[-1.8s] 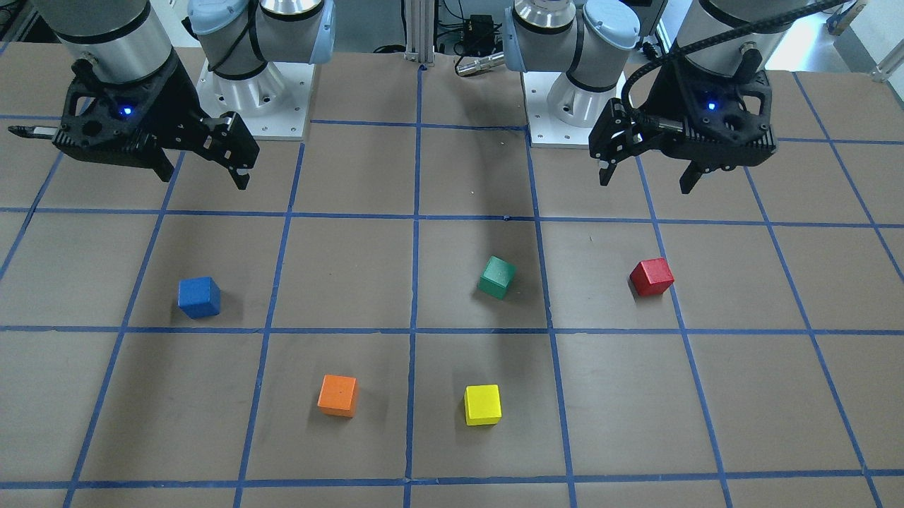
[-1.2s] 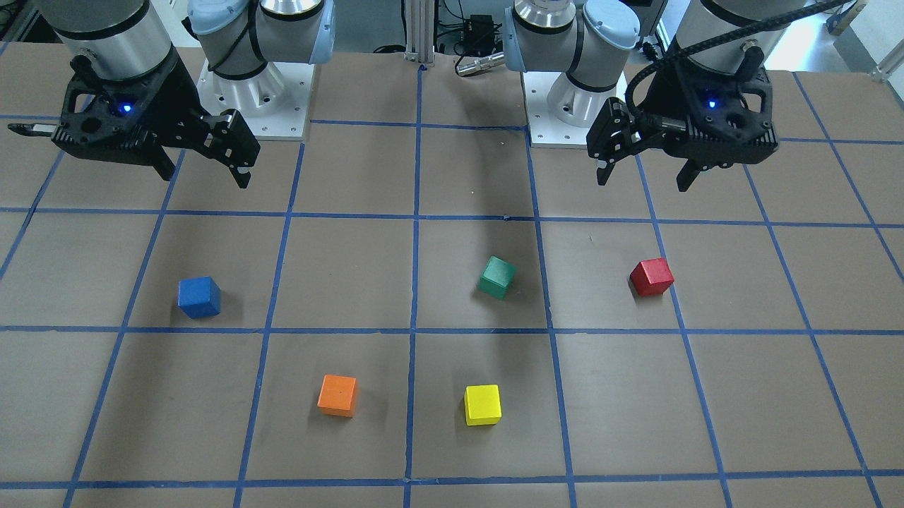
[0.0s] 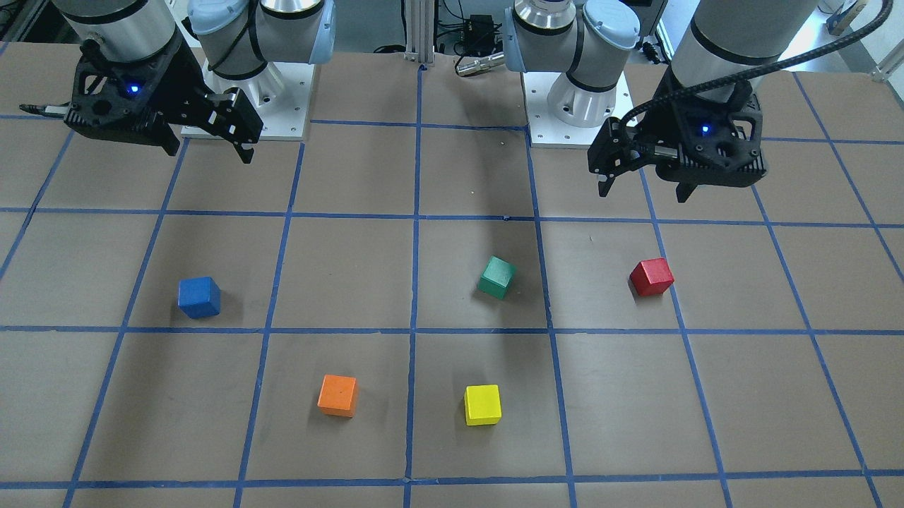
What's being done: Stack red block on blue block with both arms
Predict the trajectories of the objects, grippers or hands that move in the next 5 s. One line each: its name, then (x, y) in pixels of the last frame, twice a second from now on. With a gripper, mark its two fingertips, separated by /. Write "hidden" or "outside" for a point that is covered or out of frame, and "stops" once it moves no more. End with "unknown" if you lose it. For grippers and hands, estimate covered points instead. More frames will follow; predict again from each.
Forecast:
red block: (651, 277) (651, 277) (651, 277) (651, 277) (651, 277) (631, 284) (570, 307) (510, 329) (455, 327) (414, 323) (414, 323)
robot's left gripper: (675, 198)/(605, 192) (696, 240)/(634, 236) (697, 278)/(645, 274) (680, 274)/(633, 271) (673, 281)/(629, 279) (665, 290)/(638, 288) (645, 312)/(614, 311) (534, 337)/(502, 335) (451, 319)/(419, 316) (430, 326)/(400, 324) (441, 323)/(397, 323)

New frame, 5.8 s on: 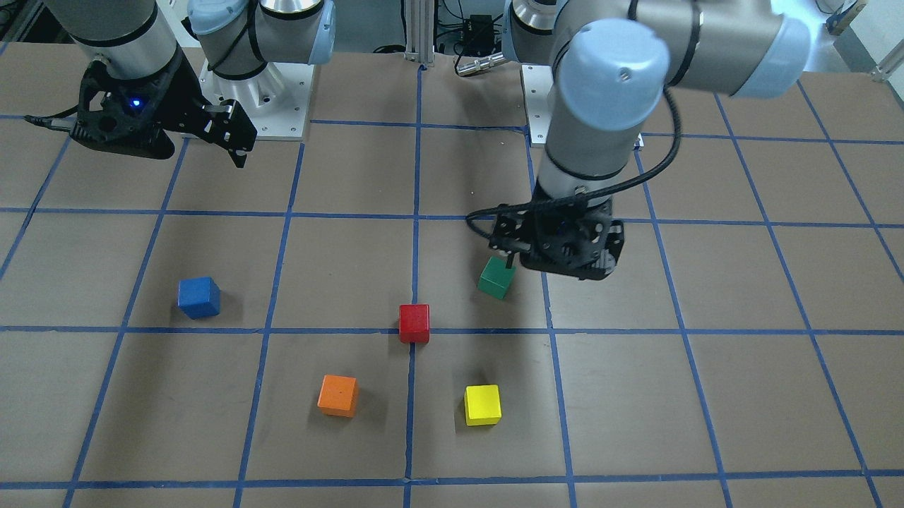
red block: (414, 323) (414, 323) (414, 323) (414, 323) (414, 323) (414, 323) (414, 323) (413, 322) (412, 319) (365, 307) (275, 285)
robot's left gripper: (575, 274)/(509, 264) (648, 205)/(577, 196) (675, 196)/(603, 190) (677, 196)/(606, 190) (677, 196)/(606, 190) (670, 194)/(598, 186) (679, 199)/(606, 192) (698, 206)/(621, 202) (693, 201)/(618, 197) (691, 197)/(617, 195) (688, 193)/(615, 191)
robot's right gripper: (240, 162)/(173, 153) (252, 189)/(186, 181) (324, 257)/(260, 256) (384, 289)/(325, 291) (418, 297)/(363, 300) (436, 305)/(383, 310) (440, 310)/(389, 314) (440, 315)/(390, 320) (430, 319)/(401, 322) (407, 305)/(375, 306) (289, 280)/(252, 276)

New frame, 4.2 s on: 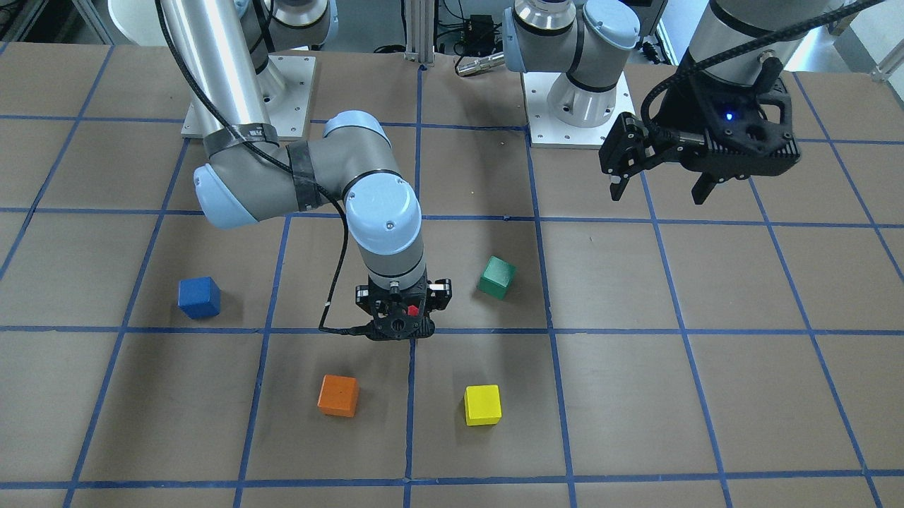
red block: (411, 317) (320, 296) (231, 273) (168, 260) (176, 275) (179, 280) (182, 284) stops
robot's left gripper: (692, 199)/(617, 196) (689, 194)/(616, 193) (687, 192)/(613, 190) (683, 190)/(609, 188) (678, 185)/(606, 182) stops
robot's right gripper: (424, 312)/(394, 314) (362, 300)/(327, 299) (223, 260)/(186, 257) (182, 262)/(146, 261) (192, 273)/(157, 274) (194, 280)/(160, 284) (199, 279)/(166, 283) stops

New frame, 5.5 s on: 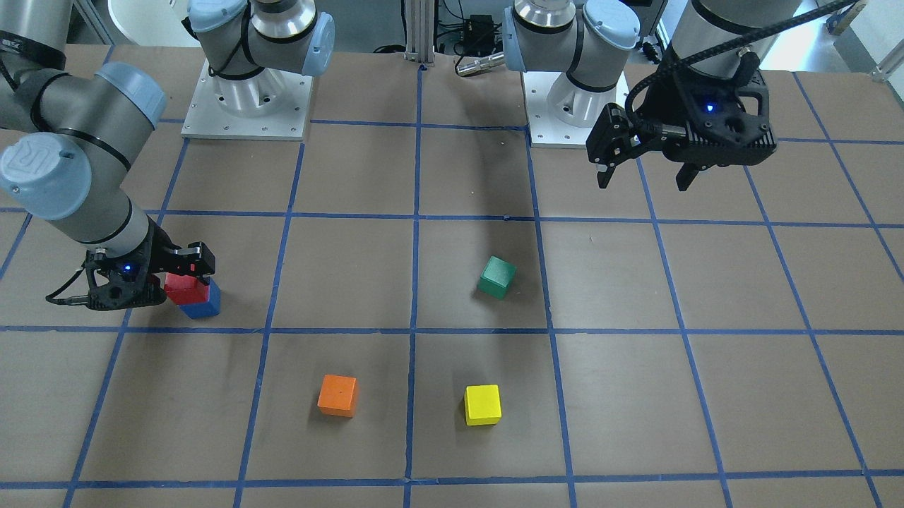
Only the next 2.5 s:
robot's right gripper: (205, 280)/(161, 285) (192, 282)/(132, 286) (162, 255)/(94, 258) (197, 197)/(127, 198) (225, 184)/(154, 183) (230, 182)/(160, 180)

